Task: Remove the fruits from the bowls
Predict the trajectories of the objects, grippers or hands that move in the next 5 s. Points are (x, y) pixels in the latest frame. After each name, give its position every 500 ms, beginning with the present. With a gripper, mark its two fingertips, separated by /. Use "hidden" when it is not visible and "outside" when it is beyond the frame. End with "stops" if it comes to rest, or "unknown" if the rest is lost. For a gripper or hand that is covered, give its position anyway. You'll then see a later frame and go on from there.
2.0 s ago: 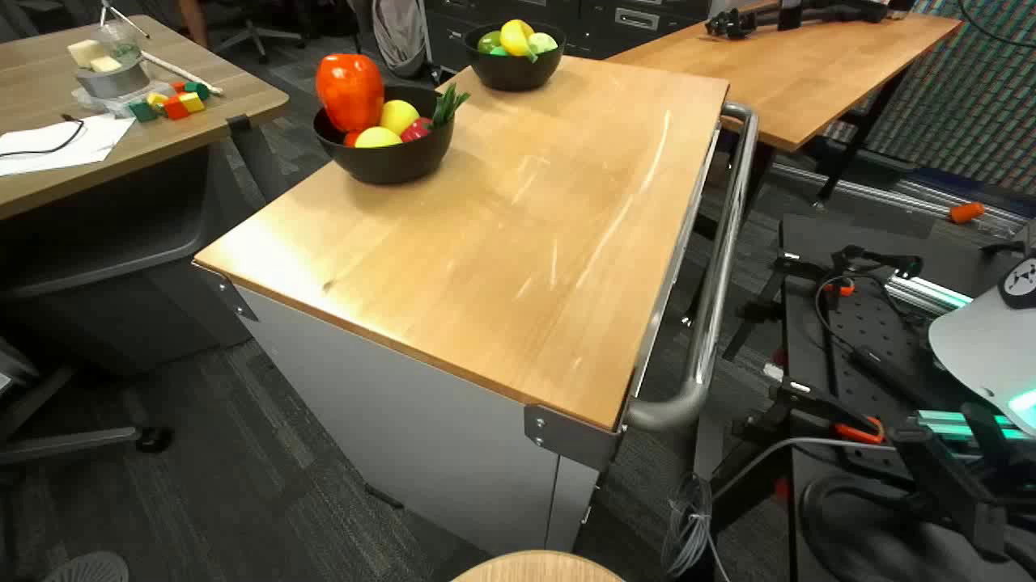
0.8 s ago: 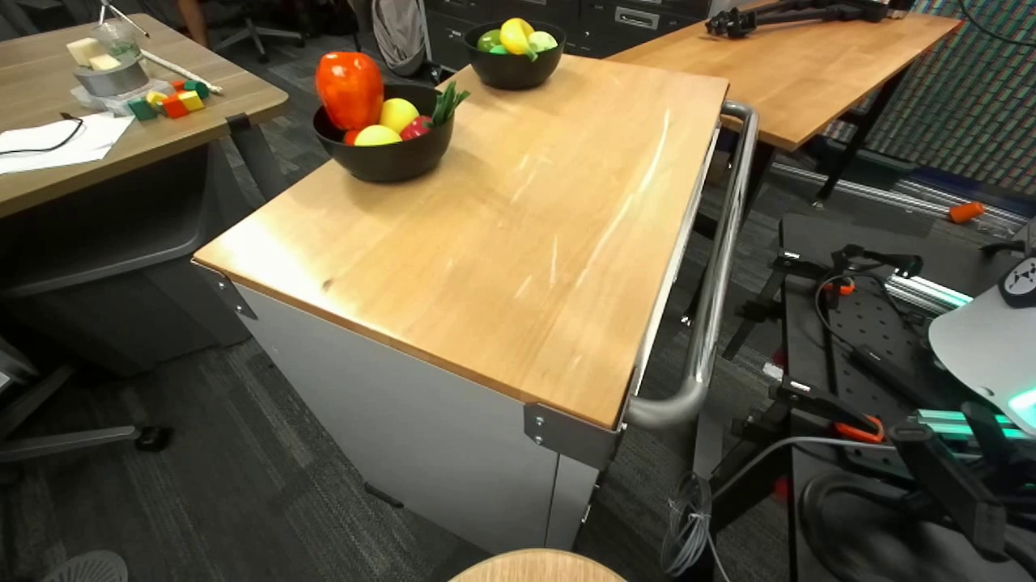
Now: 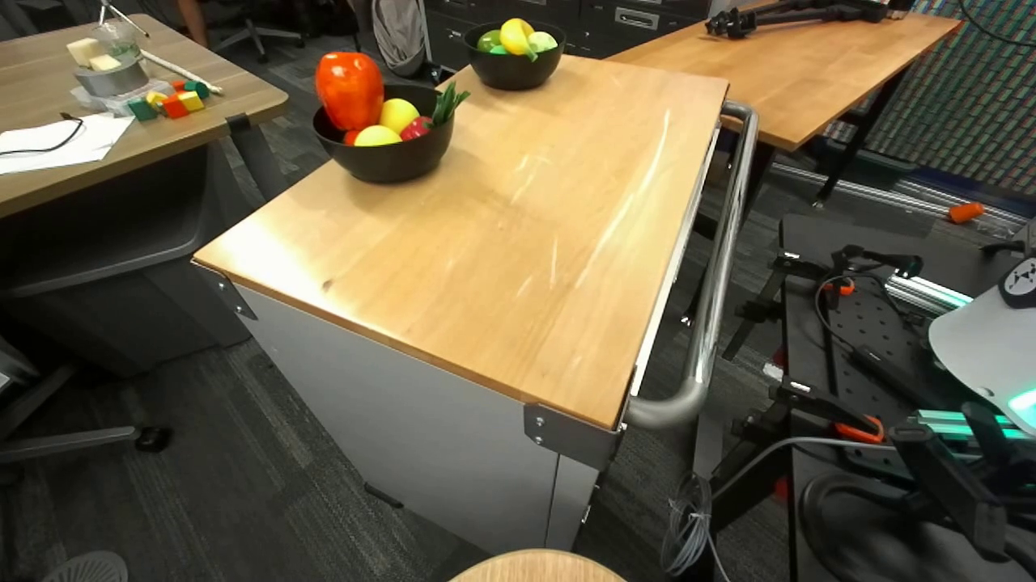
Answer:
large red apple: (350, 92) (350, 92) (350, 92) (350, 92) (350, 92) (353, 88) (354, 86) (352, 87) (351, 86) (360, 85) (394, 94)
black bowl: (384, 134) (384, 134) (384, 134) (384, 134) (384, 134) (367, 136) (355, 137) (355, 137) (355, 137) (380, 138) (434, 138)
red radish with green leaves: (426, 123) (426, 123) (426, 123) (426, 123) (426, 123) (388, 132) (350, 141) (350, 141) (355, 140) (403, 130) (472, 114)
round yellow fruit: (379, 145) (379, 145) (379, 145) (379, 145) (379, 145) (344, 142) (324, 142) (324, 142) (326, 142) (370, 143) (456, 144)
round yellow fruit: (398, 120) (398, 120) (398, 120) (398, 120) (398, 120) (395, 124) (390, 129) (390, 129) (390, 128) (397, 126) (425, 124)
gripper: outside outside (473, 10)/(472, 31) (411, 23)/(412, 61) (370, 31)/(367, 70) (356, 37)/(350, 72) (385, 68)/(376, 94) (401, 83)/(389, 103) (415, 105)/(407, 122) (429, 127)/(426, 133) (456, 115)/(456, 117)

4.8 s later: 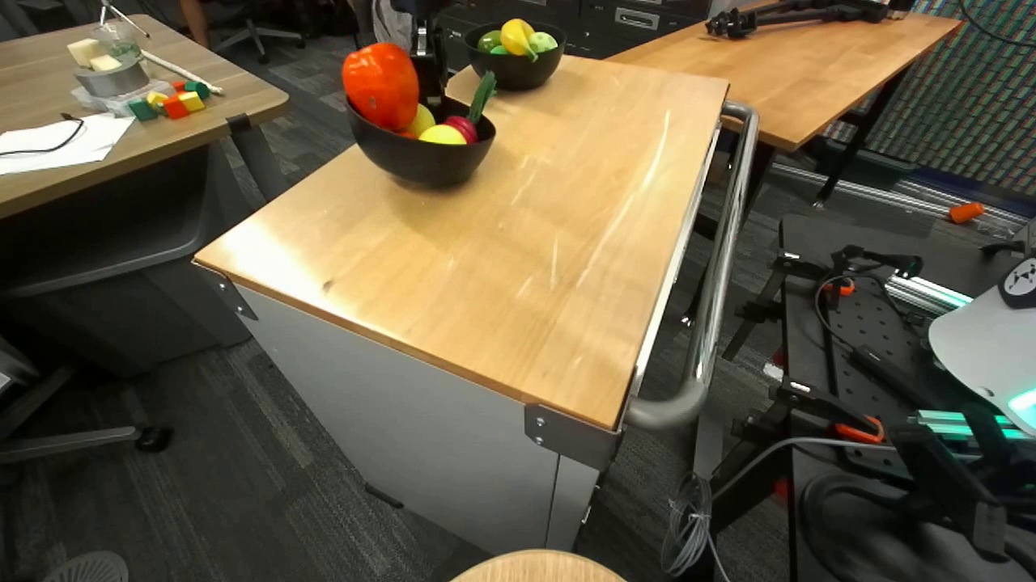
large red apple: (382, 87) (411, 104) (413, 105) (413, 105) (413, 105) (411, 105) (364, 63) (329, 167) (301, 204) (299, 198) (319, 191)
black bowl: (421, 139) (454, 136) stops
red radish with green leaves: (465, 118) (484, 107) stops
round yellow fruit: (442, 145) (477, 142) stops
round yellow fruit: (413, 124) (443, 124) stops
gripper: (441, 122)/(441, 124) (470, 112)/(470, 114) (462, 89)/(459, 103) (423, 26)/(416, 41) (426, 84)/(419, 98) (429, 102)/(424, 115) (381, 63)/(385, 73) (328, 153)/(347, 178) (311, 194)/(333, 234) (307, 183)/(320, 225) (326, 175)/(337, 222)

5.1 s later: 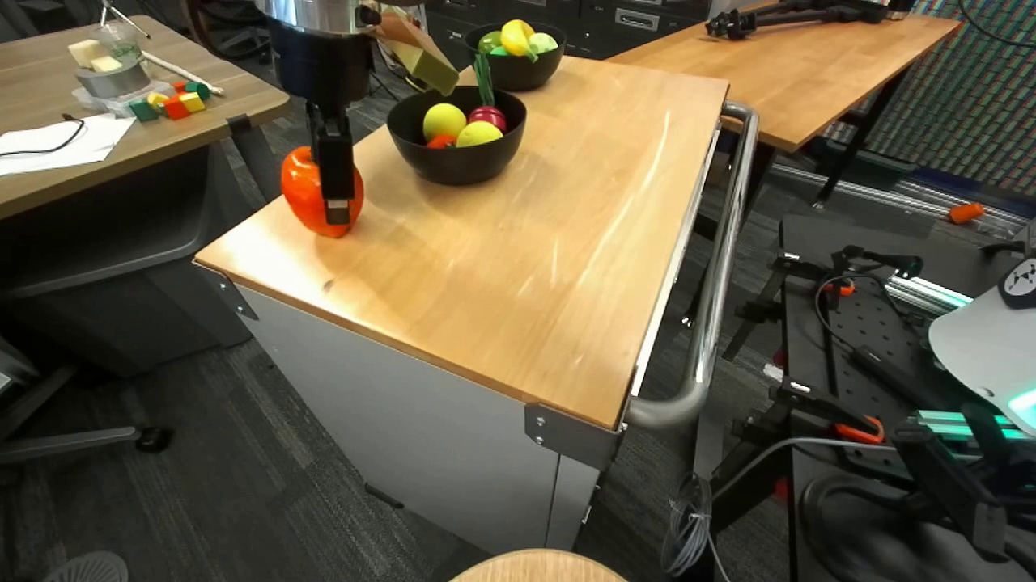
red radish with green leaves: (486, 107) (486, 107) (486, 107) (486, 107) (486, 107) (486, 107) (486, 107) (486, 107) (484, 107) (475, 107) (464, 117)
round yellow fruit: (479, 142) (479, 142) (479, 142) (479, 142) (479, 142) (479, 142) (479, 142) (479, 142) (481, 141) (496, 142) (493, 161)
round yellow fruit: (445, 124) (445, 124) (445, 124) (445, 124) (445, 124) (445, 124) (445, 124) (445, 124) (445, 124) (444, 134) (430, 154)
small red strawberry: (442, 147) (442, 147) (442, 147) (442, 147) (442, 147) (442, 147) (442, 147) (442, 147) (442, 147) (457, 153) (452, 179)
gripper: (328, 174)/(339, 222) (327, 145)/(337, 192) (426, 45)/(437, 81) (487, 39)/(495, 79) (503, 69)/(507, 92) (506, 81)/(506, 81) (504, 70)/(505, 87) (485, 38)/(485, 75) (490, 76)/(489, 91) (477, 81)/(477, 83) (457, 83)/(457, 85)

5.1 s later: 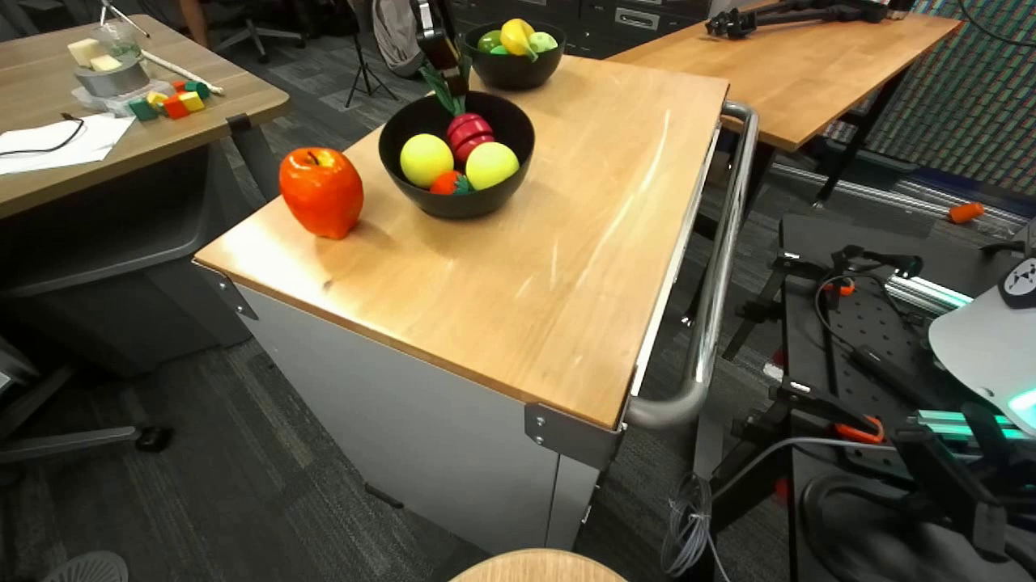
black bowl: (456, 154) (469, 157) (477, 160) stops
red radish with green leaves: (461, 120) (477, 126) (489, 131) (483, 127) (464, 112) (446, 85) (431, 104) (444, 157) (456, 211) (452, 226) (446, 226)
round yellow fruit: (426, 160) (441, 159) (452, 158) (449, 158) (446, 158) (463, 155) (486, 147) stops
gripper: (461, 89)/(461, 92) (490, 104)/(491, 109) (494, 91)/(494, 109) (488, 93)/(488, 94) (465, 64)/(465, 64) (449, 12)/(449, 13) (426, 35)/(426, 35) (431, 137)/(431, 138) (440, 182)/(444, 187) (396, 81)/(408, 102) (423, 49)/(424, 89)

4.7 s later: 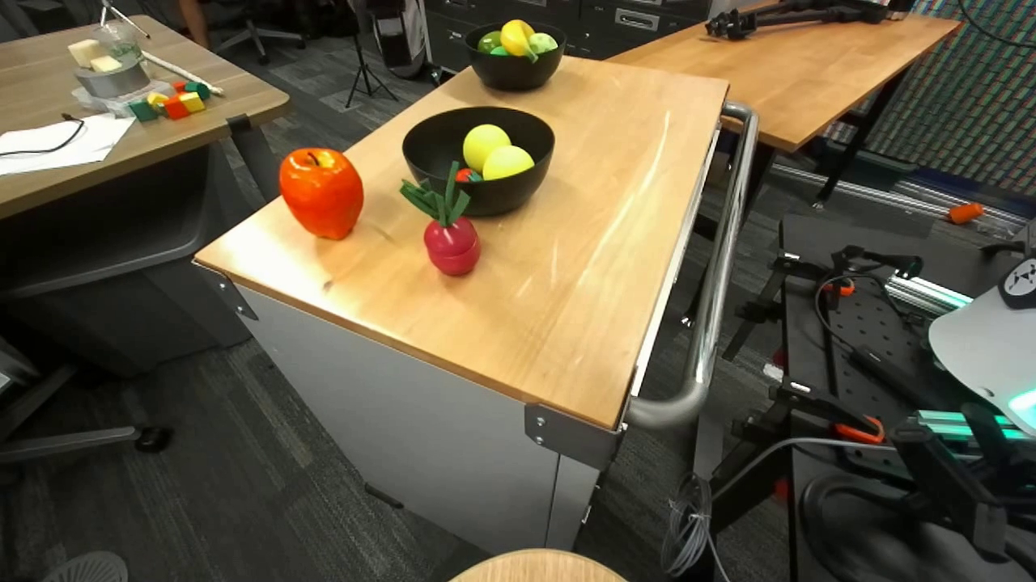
round yellow fruit: (508, 170) (508, 170) (508, 170) (509, 169) (512, 166) (515, 163) (517, 162) (517, 161) (501, 144) (485, 127) (462, 69)
round yellow fruit: (486, 147) (486, 147) (486, 147) (487, 146) (490, 141) (490, 138) (477, 144) (464, 148) (452, 144) (441, 139) (494, 141)
gripper: (393, 31)/(401, 65) (429, 60)/(430, 100) (442, 86)/(443, 124) (466, 121)/(467, 142) (486, 141)/(487, 151) (490, 123)/(493, 156) (507, 126)/(512, 164) (523, 131)/(528, 169) (532, 153)/(534, 176) (506, 131)/(506, 148) (466, 62)/(479, 69)

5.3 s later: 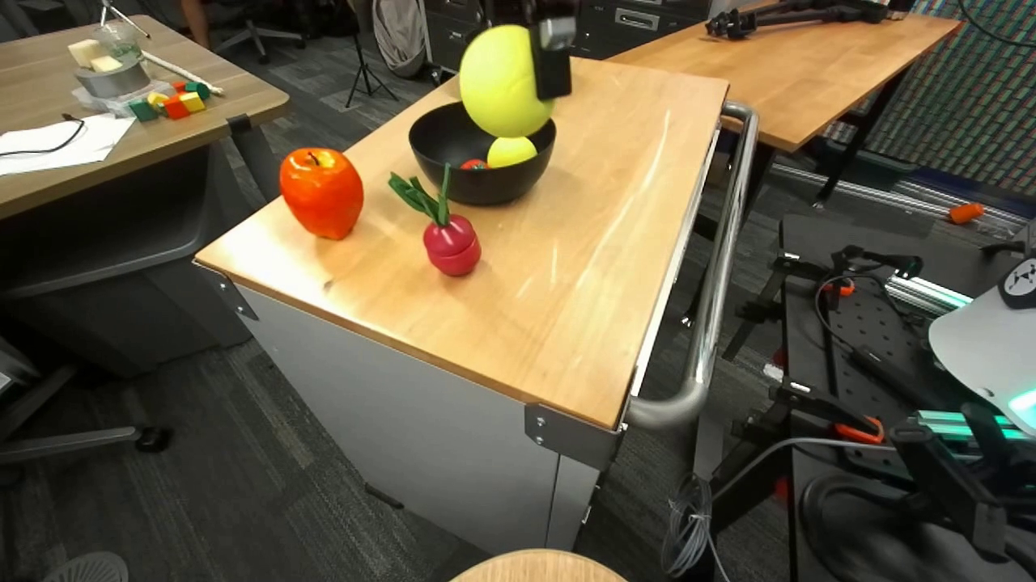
round yellow fruit: (508, 81) (595, 199) (593, 242) (574, 258) (566, 255) (565, 255) (565, 255) (565, 255) (565, 255) (557, 254) (554, 251)
gripper: (522, 96)/(553, 97) (604, 203)/(644, 211) (591, 239)/(624, 255) (574, 249)/(608, 268) (538, 207)/(602, 242) (455, 55)/(515, 98) (435, 69)/(480, 110) (449, 84)/(492, 122) (463, 123)/(493, 149) (467, 147)/(498, 172) (465, 169)/(489, 188)

